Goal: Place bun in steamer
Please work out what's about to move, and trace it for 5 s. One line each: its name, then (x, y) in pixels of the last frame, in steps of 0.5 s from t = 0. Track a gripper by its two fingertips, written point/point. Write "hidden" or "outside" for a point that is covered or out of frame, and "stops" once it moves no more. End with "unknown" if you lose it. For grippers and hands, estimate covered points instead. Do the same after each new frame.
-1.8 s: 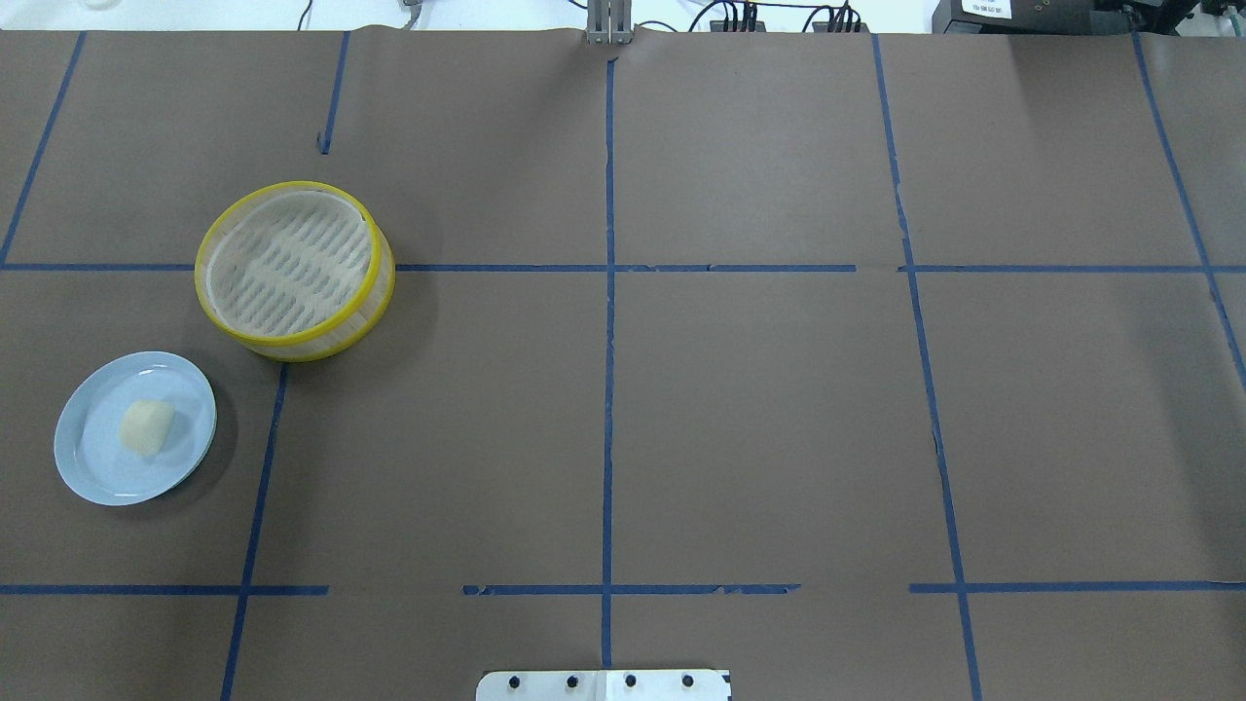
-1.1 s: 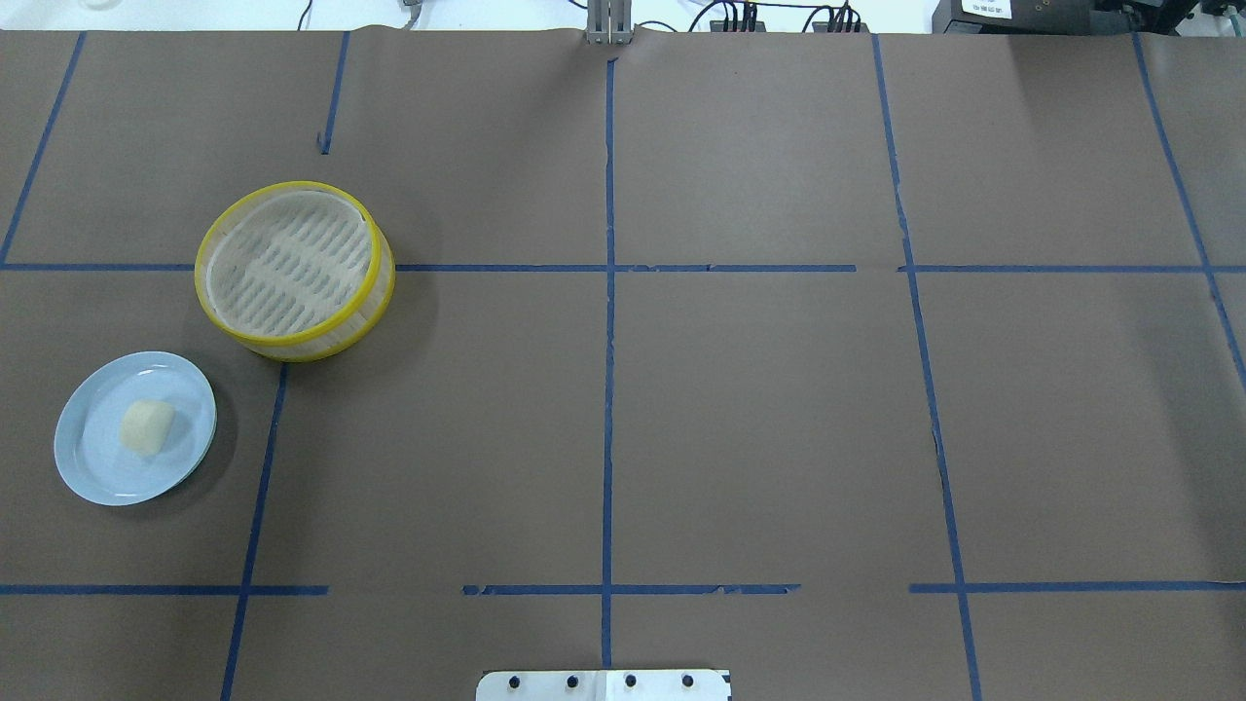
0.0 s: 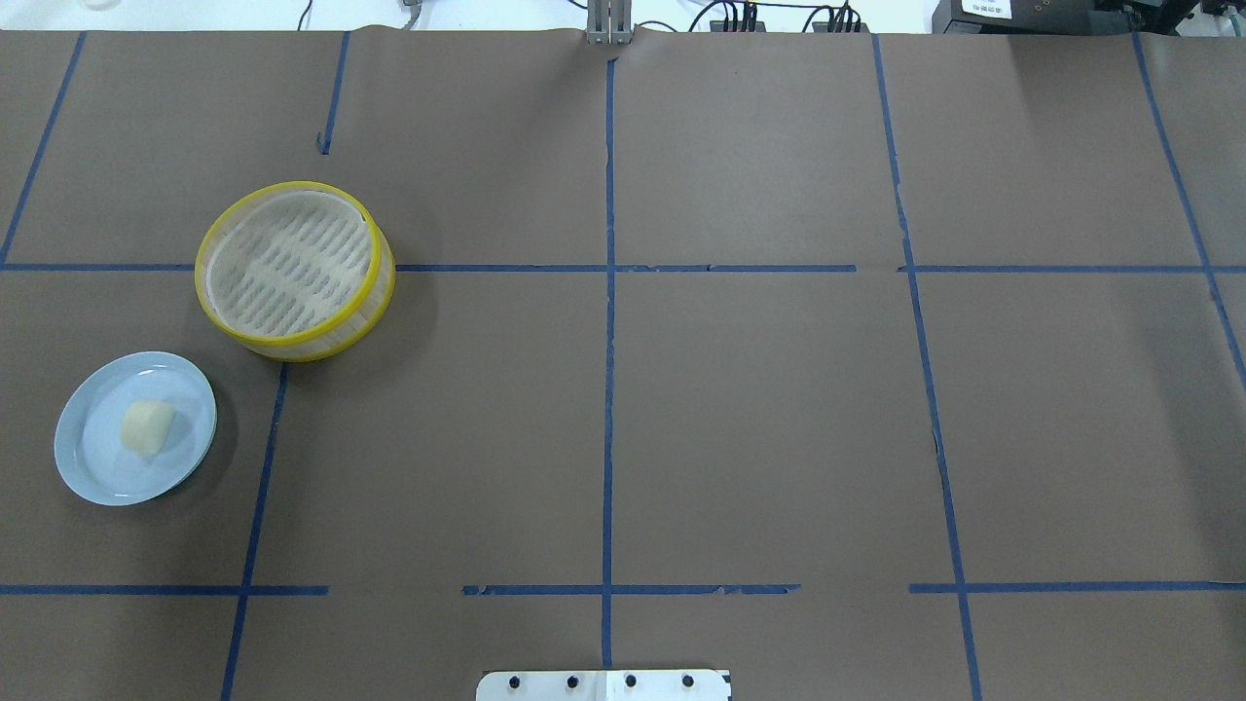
white bun: (146, 426) (146, 426) (146, 426) (146, 426) (146, 426) (146, 427) (146, 428) (151, 408) (178, 341) (233, 254) (276, 260)
robot's left gripper: outside outside/(48, 344) (68, 373)/(137, 377) (101, 411)/(168, 413) (115, 427)/(178, 429) (125, 431)/(177, 433) (138, 433)/(167, 434) (146, 427)/(168, 429) (149, 338)/(174, 337) (226, 258)/(252, 257) (272, 276)/(297, 274)

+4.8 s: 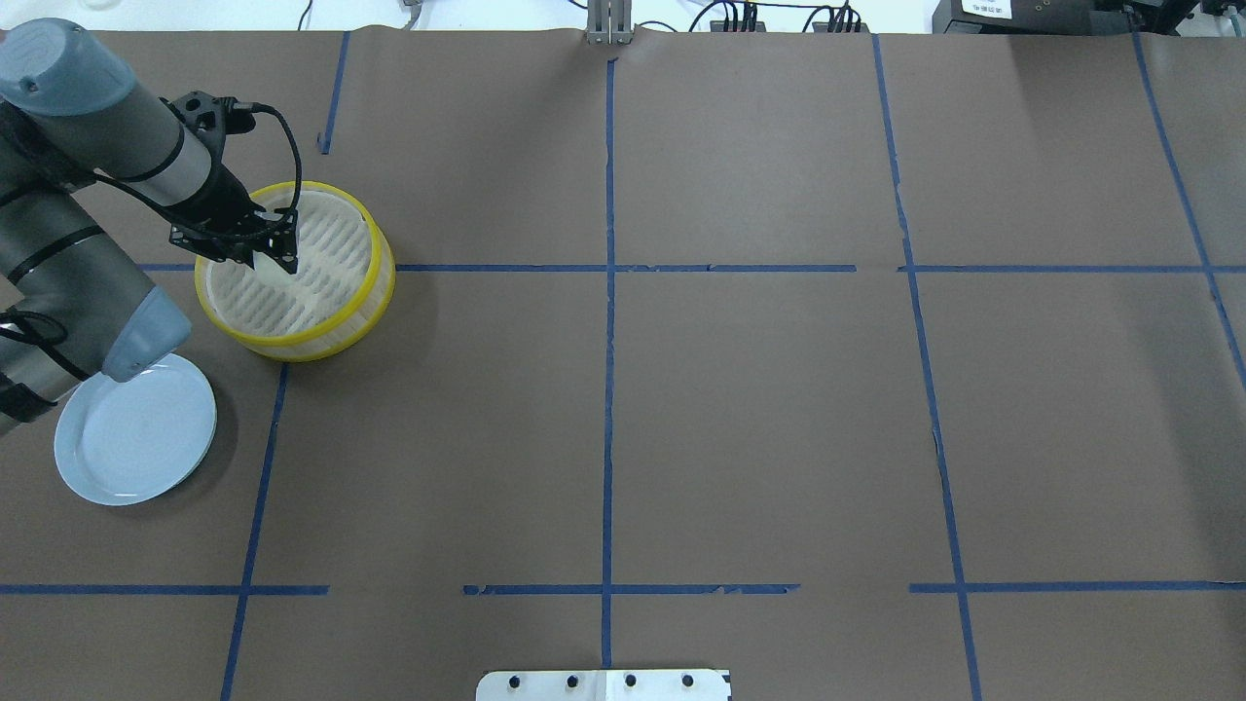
white bun: (273, 255) (281, 267) (289, 279) stops
robot's left gripper: (262, 267)/(287, 265) (278, 288)/(305, 286) (276, 293)/(309, 291) (258, 282)/(312, 279) (115, 199)/(190, 195) outside outside outside outside outside outside

